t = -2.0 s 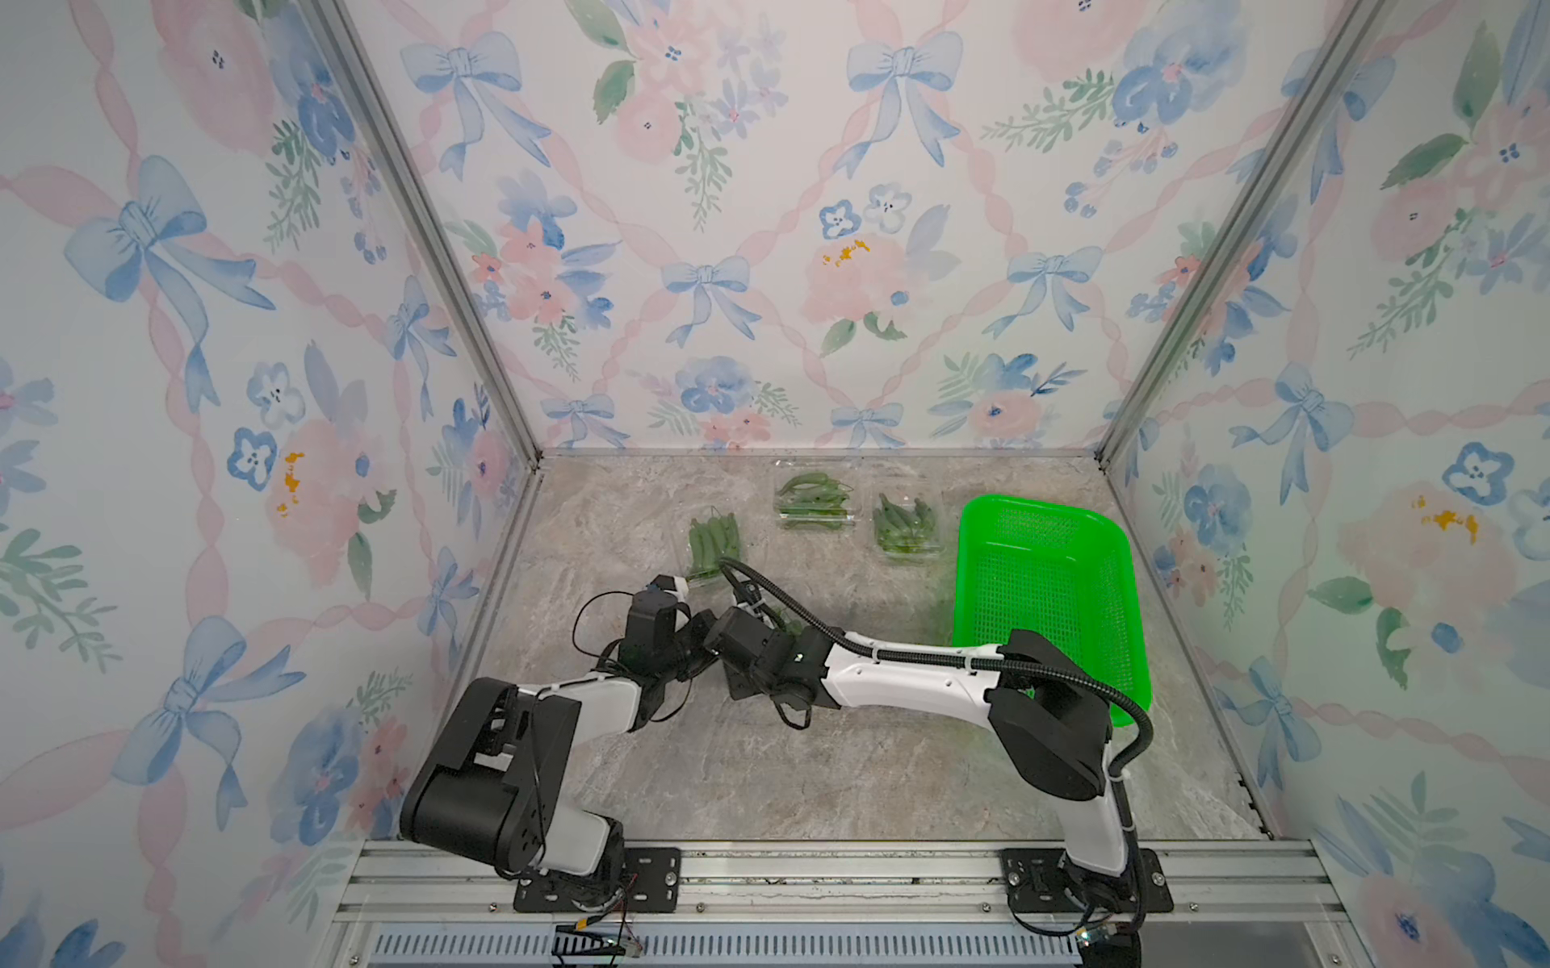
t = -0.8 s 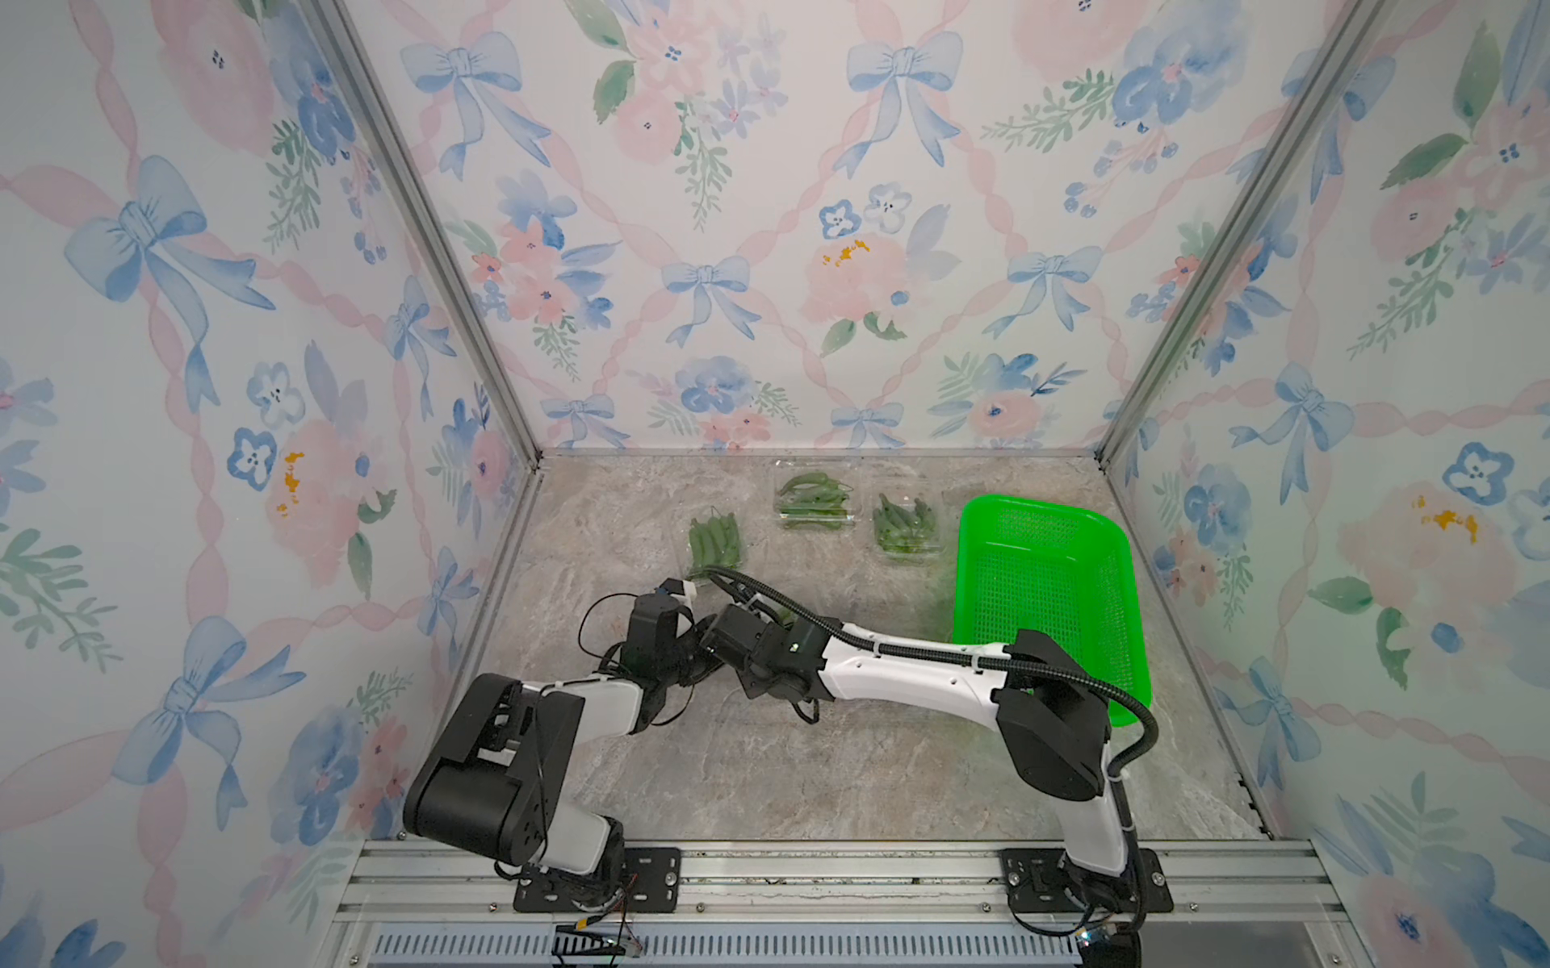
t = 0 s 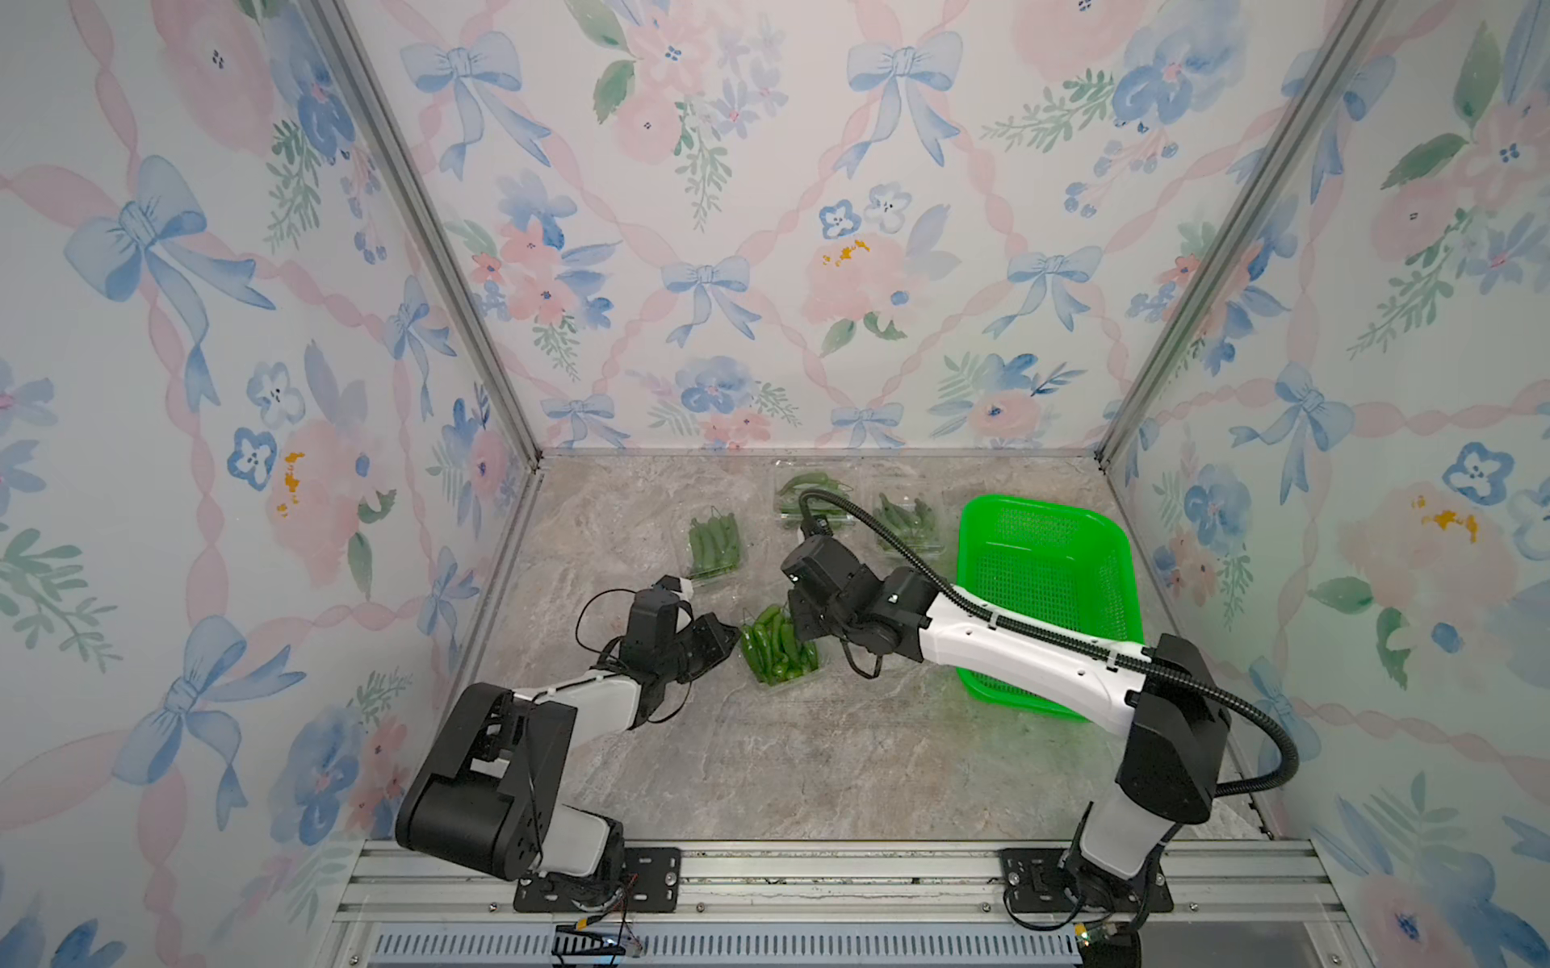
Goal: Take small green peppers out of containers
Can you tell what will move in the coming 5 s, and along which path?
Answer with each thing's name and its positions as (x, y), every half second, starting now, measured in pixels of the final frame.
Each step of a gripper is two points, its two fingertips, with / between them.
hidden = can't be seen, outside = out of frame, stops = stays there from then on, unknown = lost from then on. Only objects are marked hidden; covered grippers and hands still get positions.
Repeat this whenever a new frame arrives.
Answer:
small green pepper: (773, 641) (773, 641) (769, 646) (768, 649) (767, 648) (765, 646) (768, 642) (807, 633) (941, 615) (1017, 624) (1017, 641)
robot's left gripper: (736, 637)/(739, 635) (725, 647)/(740, 636) (713, 639)/(731, 626) (682, 650)/(703, 636) (682, 652)/(702, 637) (682, 654)/(703, 639) (682, 651)/(703, 636) (691, 614)/(710, 601) (816, 564)/(841, 560) (915, 604)/(940, 605) (911, 605)/(937, 606)
robot's right gripper: (800, 599)/(819, 595) (872, 570)/(914, 569) (787, 611)/(816, 603) (745, 630)/(768, 623) (741, 644)/(760, 639) (741, 643)/(750, 641) (745, 627)/(754, 625) (787, 611)/(797, 609) (942, 553)/(952, 555) (1031, 617)/(1040, 623) (1020, 618)/(1048, 637)

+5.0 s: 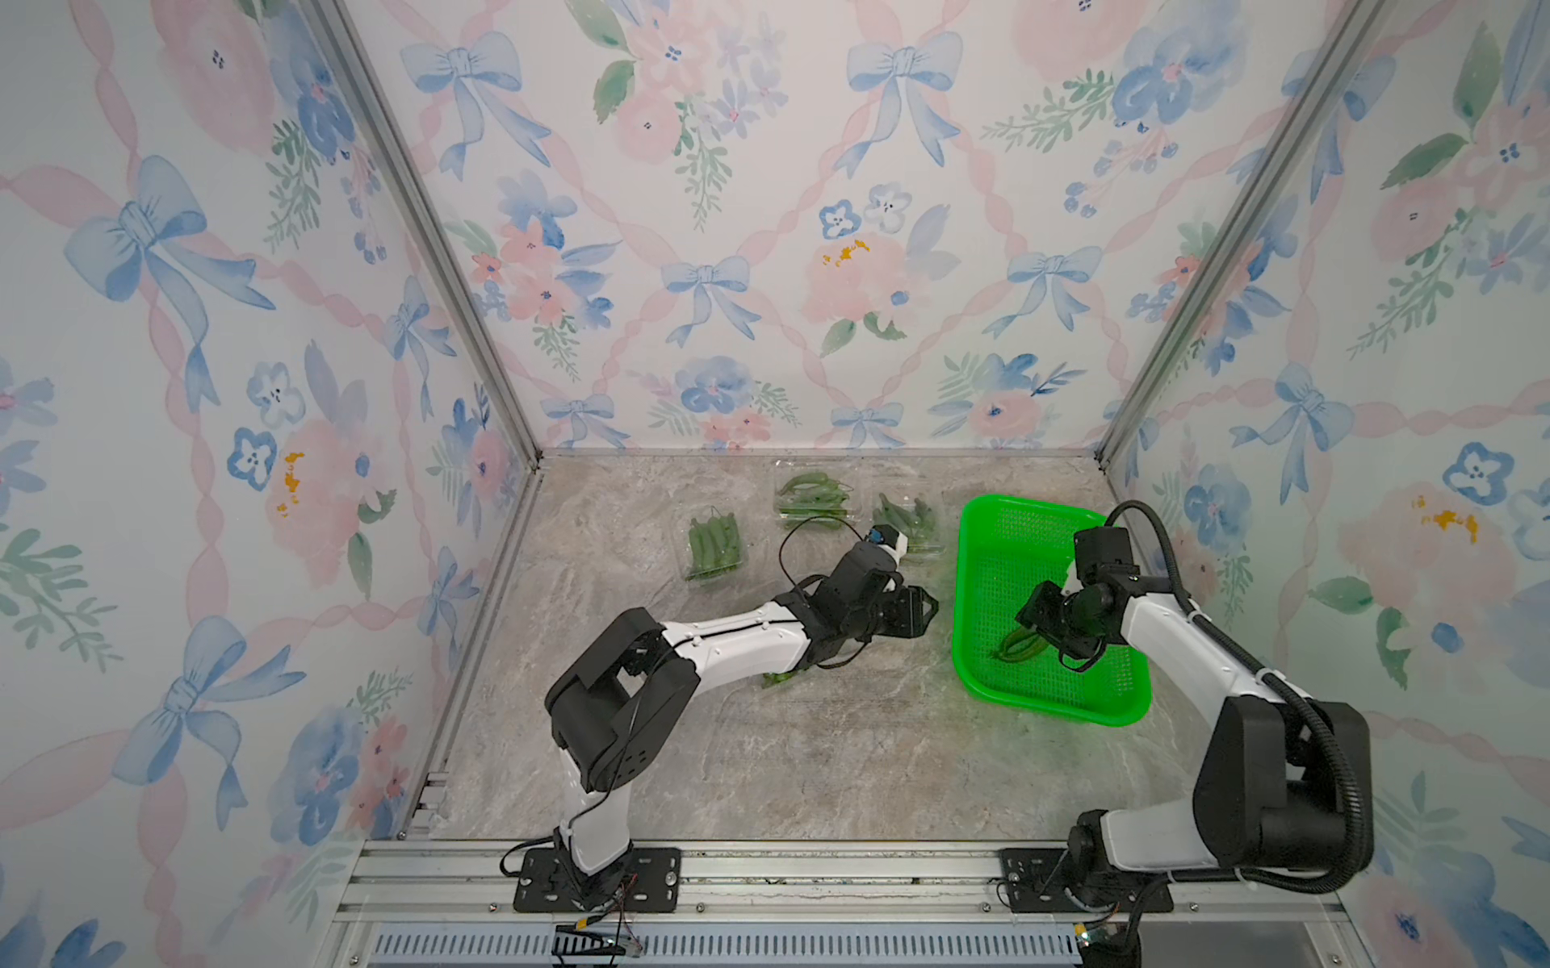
small green pepper: hidden (780, 651) (780, 651) (780, 651) (780, 651) (780, 651) (782, 649) (789, 639) (853, 602) (962, 591) (996, 608)
robot's left gripper: (911, 605)/(937, 606) (775, 570)/(802, 564) (709, 616)/(736, 604) (688, 630)/(713, 617) (689, 631)/(715, 618) (691, 633)/(716, 620) (692, 633)/(717, 620) (696, 626)/(720, 613) (752, 581)/(778, 574) (888, 569)/(914, 572) (913, 577)/(940, 582)
robot's right gripper: (1020, 618)/(1048, 637) (895, 561)/(931, 563) (774, 615)/(802, 607) (769, 636)/(791, 629) (770, 643)/(789, 637) (773, 652)/(788, 647) (778, 653)/(788, 650) (778, 627)/(788, 624) (828, 583)/(838, 581) (990, 567)/(1001, 569) (1002, 602)/(1016, 606)

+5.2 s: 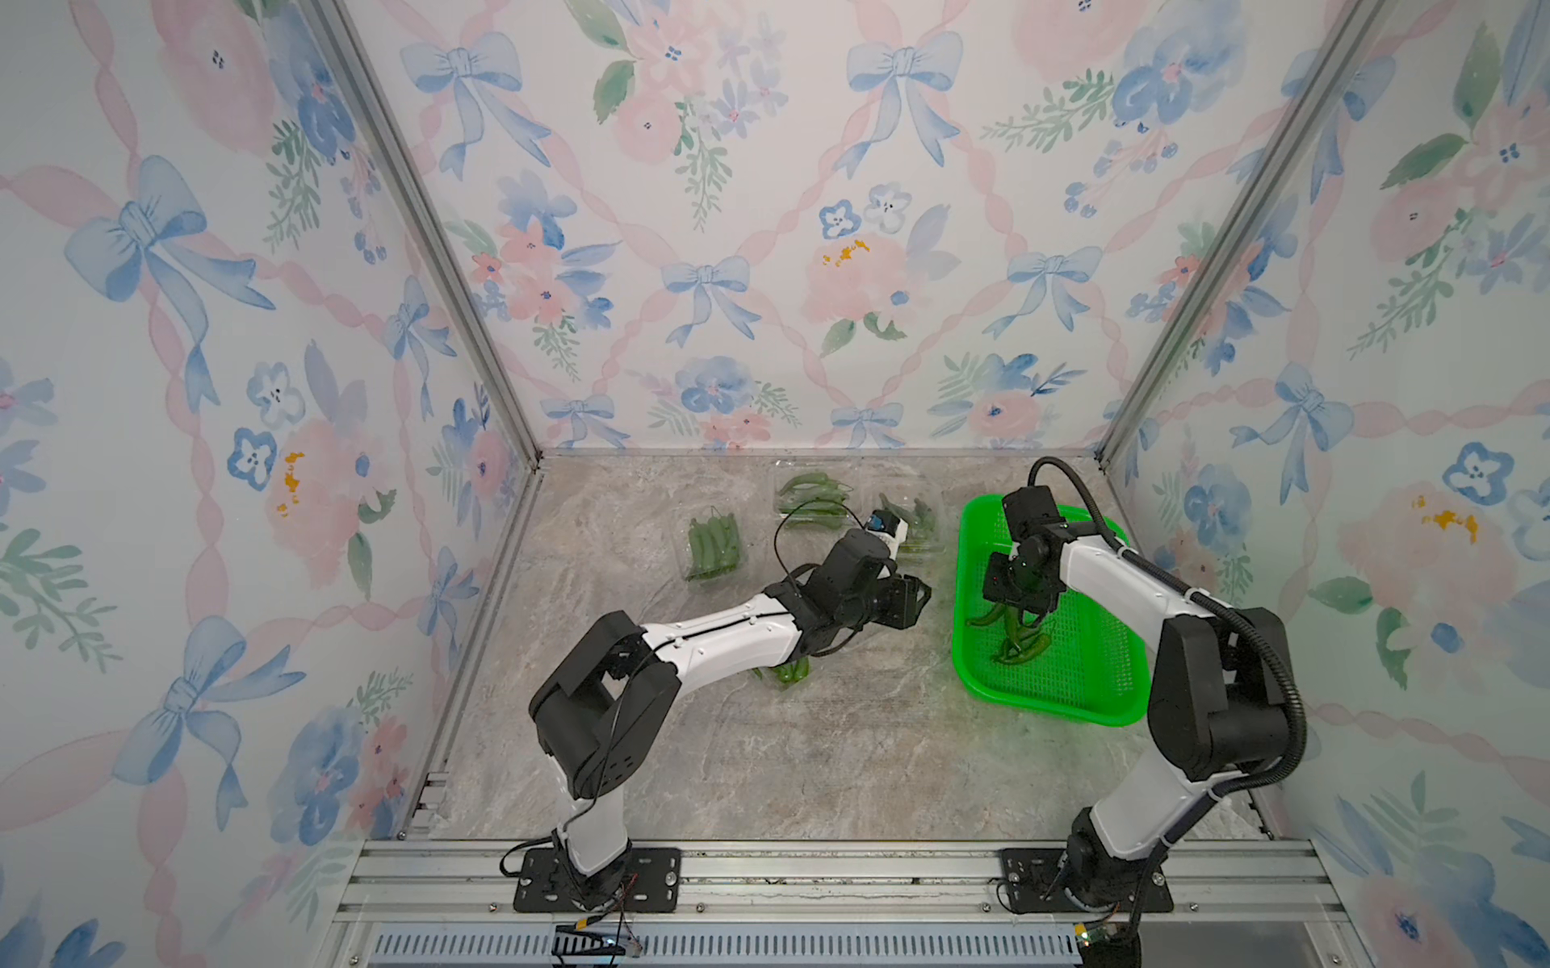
small green pepper: (794, 651) (794, 651) (794, 651) (795, 652) (796, 655) (797, 656) (808, 641) (821, 622) (966, 580) (1036, 615) (1032, 622)
robot's left gripper: (903, 587)/(930, 593) (761, 583)/(791, 580) (728, 611)/(757, 604) (729, 612)/(758, 605) (730, 614)/(759, 608) (730, 615)/(759, 608) (732, 610)/(761, 604) (747, 578)/(774, 571) (856, 563)/(884, 562) (907, 602)/(933, 604) (851, 587)/(880, 587)
robot's right gripper: (992, 593)/(1020, 601) (921, 561)/(952, 563) (787, 613)/(807, 608) (778, 641)/(796, 637) (777, 655)/(796, 650) (783, 659)/(794, 656) (793, 650)/(801, 648) (810, 602)/(818, 600) (978, 557)/(989, 559) (1041, 593)/(1054, 598) (1004, 587)/(1035, 594)

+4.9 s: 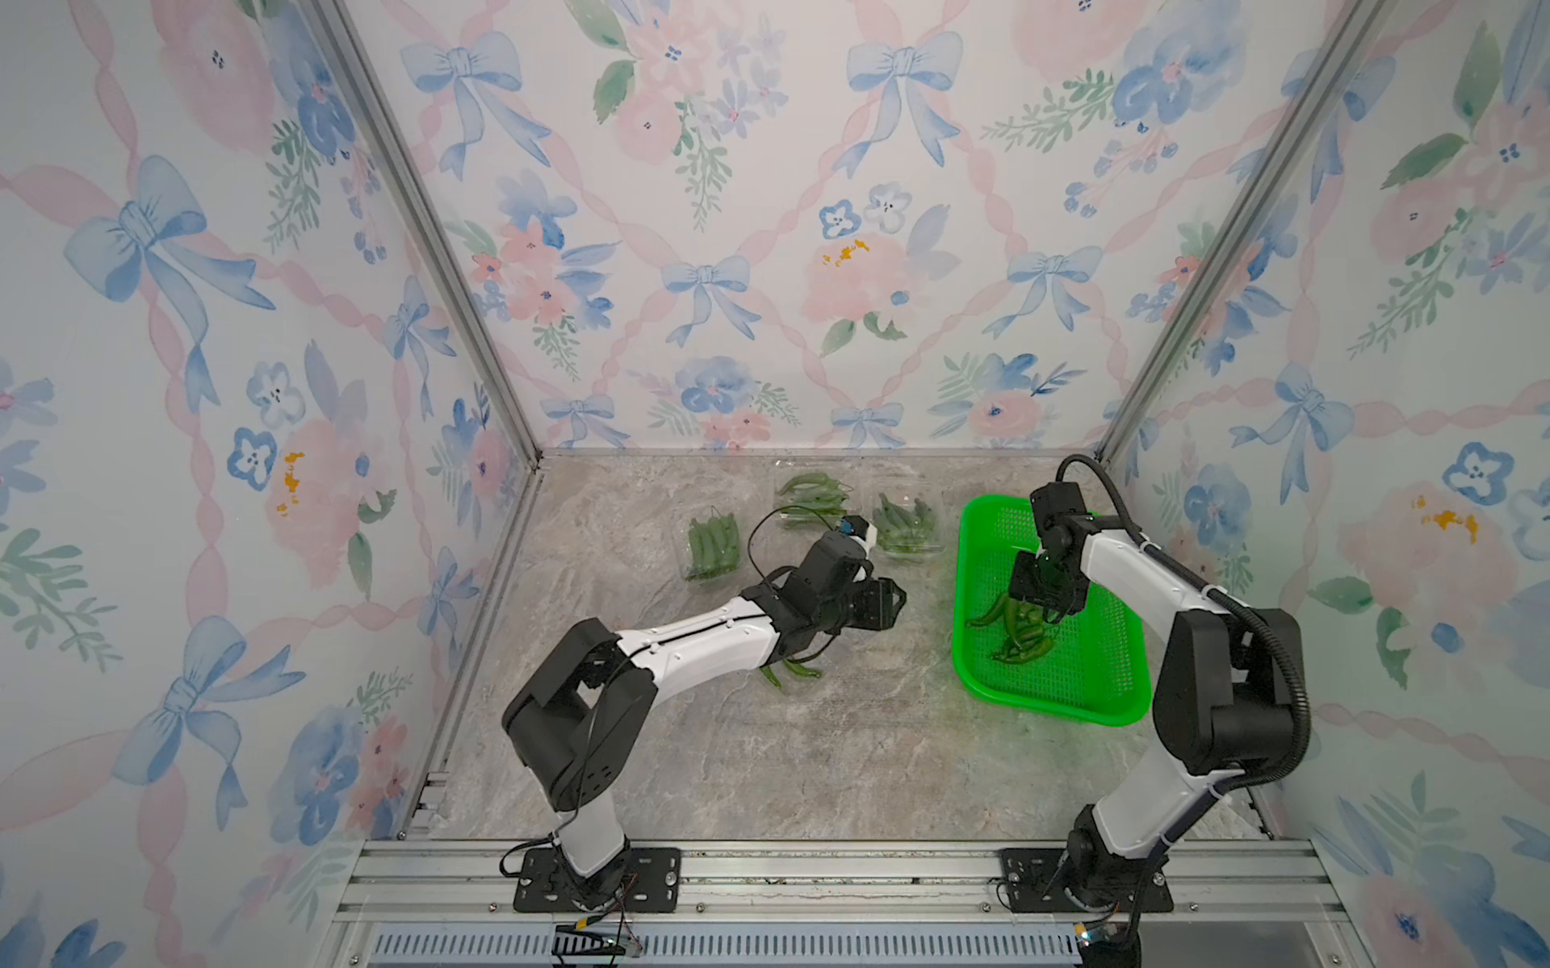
small green pepper: (765, 658) (765, 658) (765, 658) (765, 658) (766, 658) (773, 651) (797, 612) (942, 552) (991, 583) stops
small green pepper: (792, 658) (792, 658) (792, 658) (792, 658) (792, 659) (796, 655) (819, 629) (961, 574) (1010, 605) stops
robot's left gripper: (876, 595)/(904, 597) (730, 594)/(759, 586) (713, 621)/(742, 612) (715, 628)/(743, 618) (716, 629)/(744, 620) (716, 628)/(744, 619) (729, 593)/(757, 584) (832, 552)/(861, 549) (906, 568)/(934, 569) (903, 578)/(930, 579) (866, 608)/(892, 607)
robot's right gripper: (1018, 594)/(1049, 603) (870, 591)/(900, 588) (770, 643)/(795, 635) (775, 654)/(797, 647) (777, 657)/(798, 650) (782, 654)/(791, 651) (804, 616)/(813, 614) (947, 552)/(956, 554) (1000, 578)/(1009, 582) (989, 568)/(1019, 582) (984, 538)/(1018, 550)

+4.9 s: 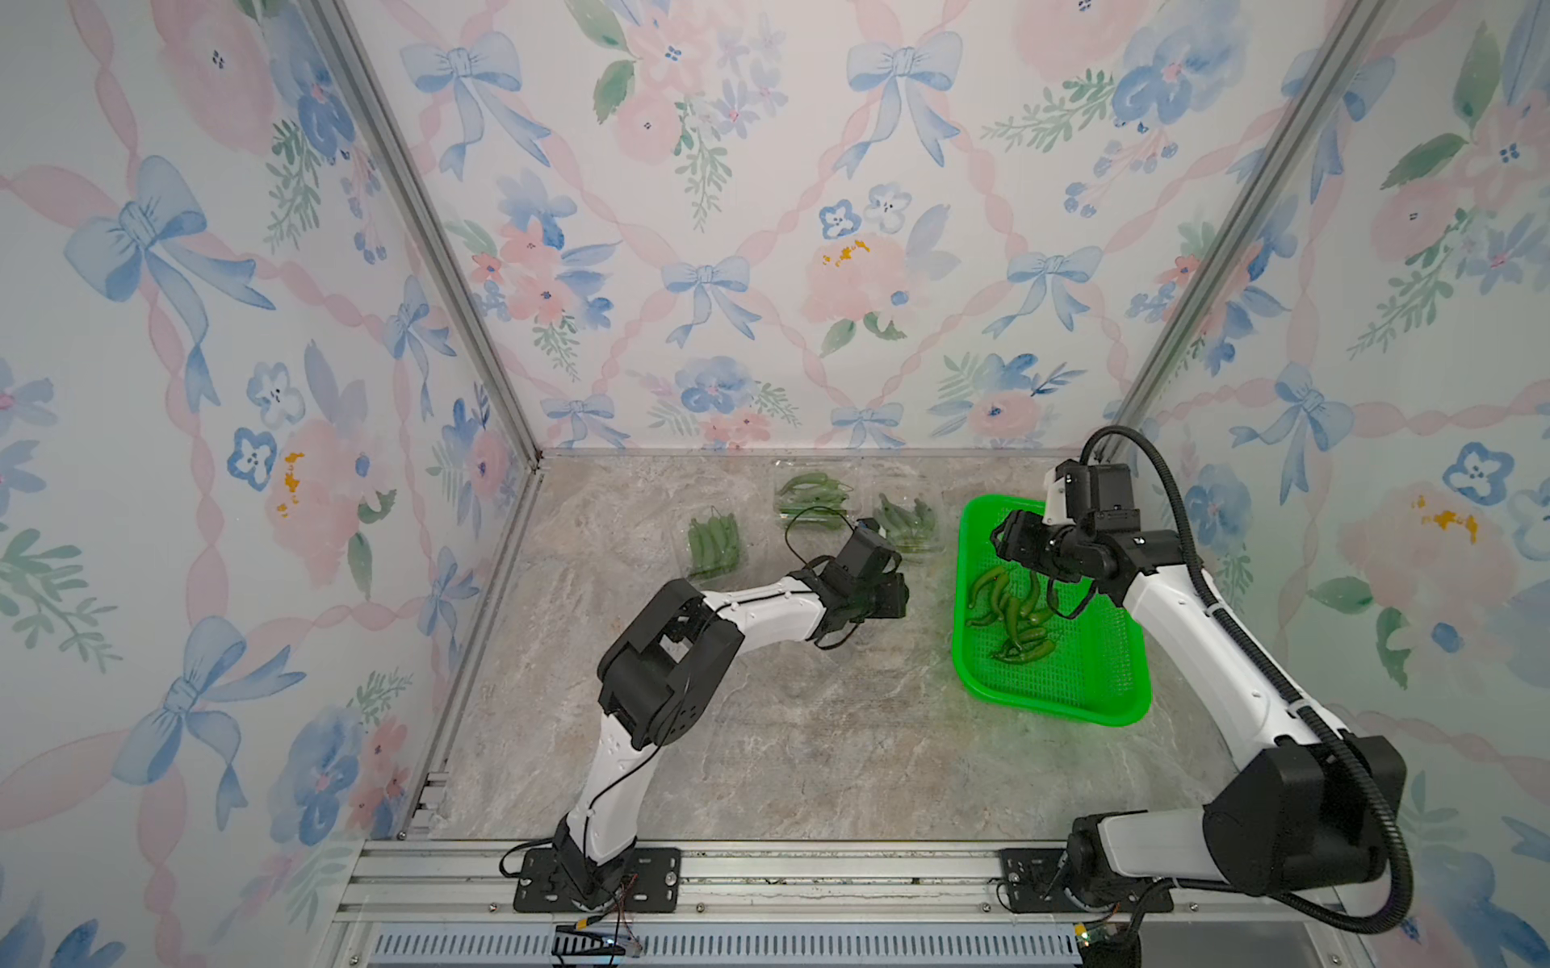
clear plastic clamshell container: (785, 653) (785, 653) (730, 667) (639, 674) (602, 668) (589, 663) stops
clear container of green peppers: (712, 544) (712, 544) (712, 544) (712, 544) (712, 544) (712, 544) (715, 549) (729, 566) (758, 594) (809, 628) (823, 632)
robot's left gripper: (882, 595)/(908, 594) (833, 629)/(860, 628) (752, 648)/(779, 643) (682, 658)/(710, 648) (676, 591)/(709, 577) (656, 523)/(684, 506) (653, 515)/(677, 497) (675, 517)/(696, 500) (730, 541)/(753, 528) (799, 567)/(825, 558) (789, 565)/(816, 556)
robot's right gripper: (993, 536)/(1027, 549) (956, 543)/(990, 553) (924, 541)/(957, 549) (909, 546)/(941, 552) (841, 537)/(869, 544) (760, 521)/(785, 531) (739, 520)/(763, 530) (734, 537)/(756, 546) (768, 576)/(791, 585) (828, 607)/(858, 618) (864, 616)/(898, 627)

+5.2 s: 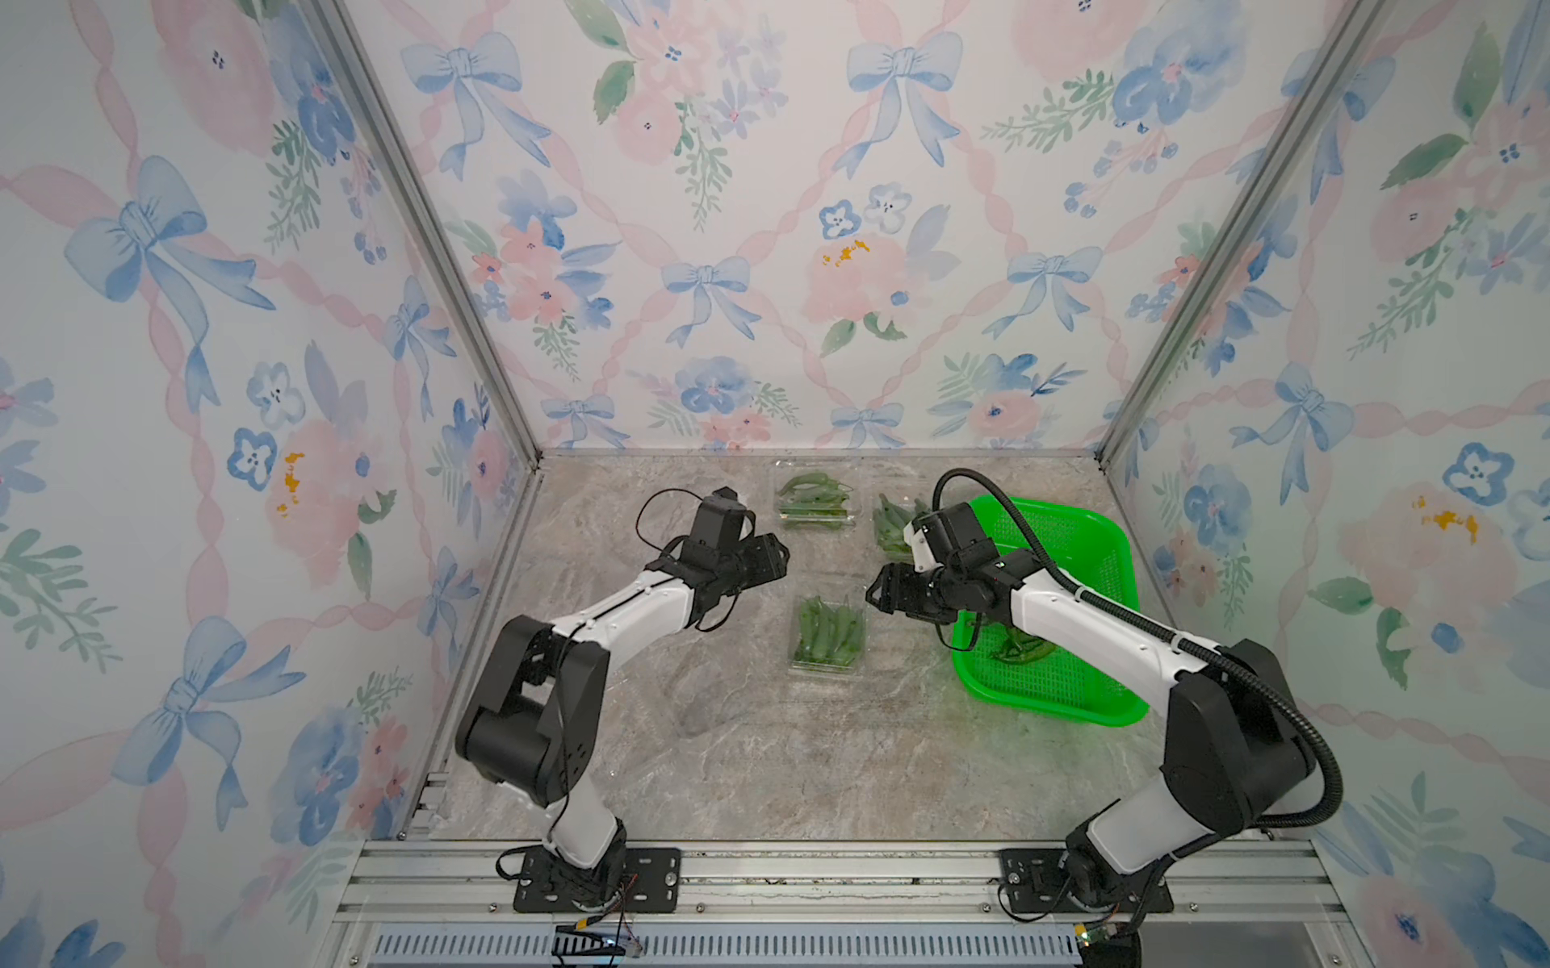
clear container of green peppers: (828, 634) (833, 634) (831, 632) (827, 622) (824, 612) (835, 607) (850, 603) (850, 603) (852, 603) (836, 610) (836, 610)
robot's left gripper: (761, 564)/(789, 554) (792, 656)/(821, 657) (809, 703)/(837, 709) (799, 669)/(827, 671) (764, 653)/(792, 648) (752, 616)/(778, 609) (743, 612)/(769, 605) (764, 642)/(786, 631) (779, 635)/(798, 624) (782, 636)/(799, 624) (777, 646)/(793, 635)
robot's right gripper: (869, 596)/(903, 604) (837, 553)/(866, 556) (830, 552)/(858, 555) (832, 567)/(859, 569) (844, 583)/(872, 586) (851, 621)/(882, 622) (869, 632)/(902, 633) (859, 561)/(890, 560) (850, 558)/(879, 558) (843, 572)/(871, 573) (838, 582)/(867, 583)

